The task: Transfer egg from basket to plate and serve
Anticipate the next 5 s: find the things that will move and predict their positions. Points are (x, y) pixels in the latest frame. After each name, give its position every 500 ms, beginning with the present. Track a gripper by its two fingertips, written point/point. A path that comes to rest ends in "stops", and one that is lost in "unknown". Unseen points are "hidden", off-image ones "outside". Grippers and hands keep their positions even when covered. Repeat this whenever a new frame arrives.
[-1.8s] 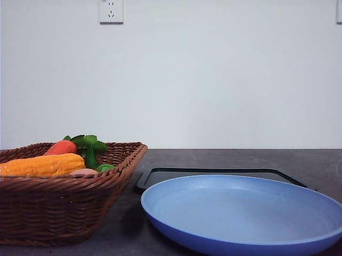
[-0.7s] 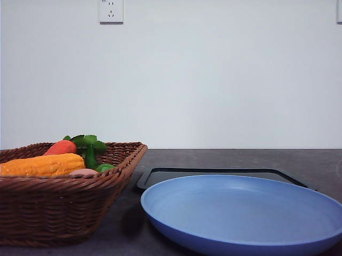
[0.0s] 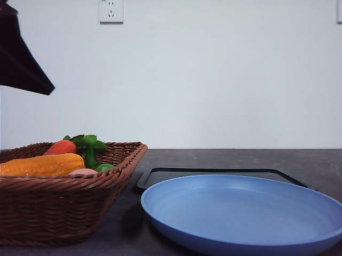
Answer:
brown egg: (84, 183) (84, 183) (84, 183) (84, 183) (84, 183) (84, 184) (81, 184) (90, 166) (121, 113) (151, 76) (191, 122)
blue plate: (245, 214) (245, 214) (246, 212) (254, 198) (262, 185) (268, 174) (268, 174) (268, 173) (267, 172) (267, 172) (266, 175)
robot's left gripper: (53, 92)/(54, 90) (50, 105)/(63, 86) (50, 105)/(63, 86) (55, 110)/(75, 79) (62, 168)/(88, 151) (68, 193)/(95, 182) (57, 207)/(84, 200) (62, 204)/(82, 200) (63, 197)/(74, 195) (172, 63)/(181, 52) (224, 137)/(236, 134)
robot's right gripper: outside (324, 192)/(337, 201) (313, 212)/(313, 212) (326, 191)/(326, 191) (337, 167)/(337, 167) stops

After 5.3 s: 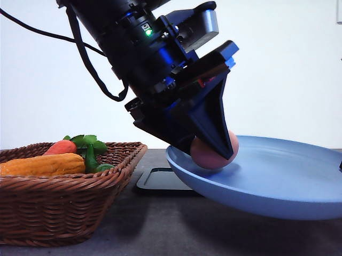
brown egg: (214, 149) (215, 148) (216, 146) (209, 162) (208, 170) stops
blue plate: (265, 177) (253, 166) (241, 155) (222, 165) (219, 170) stops
robot's left gripper: (225, 161)/(237, 161) (218, 163)/(245, 161) (174, 41)/(195, 24) outside outside outside (64, 39)/(64, 39) (19, 92)/(19, 92) (19, 97)/(19, 97) (17, 87)/(17, 87) outside
robot's right gripper: (339, 170)/(339, 170) (341, 172)/(341, 172) (311, 156)/(311, 156) (267, 163)/(267, 163) (261, 167)/(269, 172) (274, 134)/(281, 138) (291, 87)/(291, 87) (297, 91)/(297, 91) (299, 118)/(299, 118) (298, 113)/(298, 113) (298, 113)/(298, 113)

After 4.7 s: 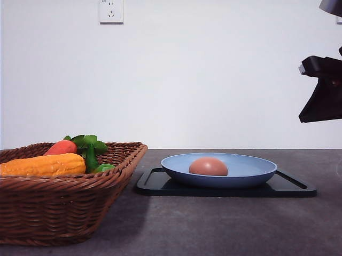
robot's right gripper: (298, 113)/(298, 113) (298, 113)/(298, 113) (298, 113)/(298, 113) (298, 113)/(298, 113) (299, 112)/(299, 112) outside outside outside outside stops

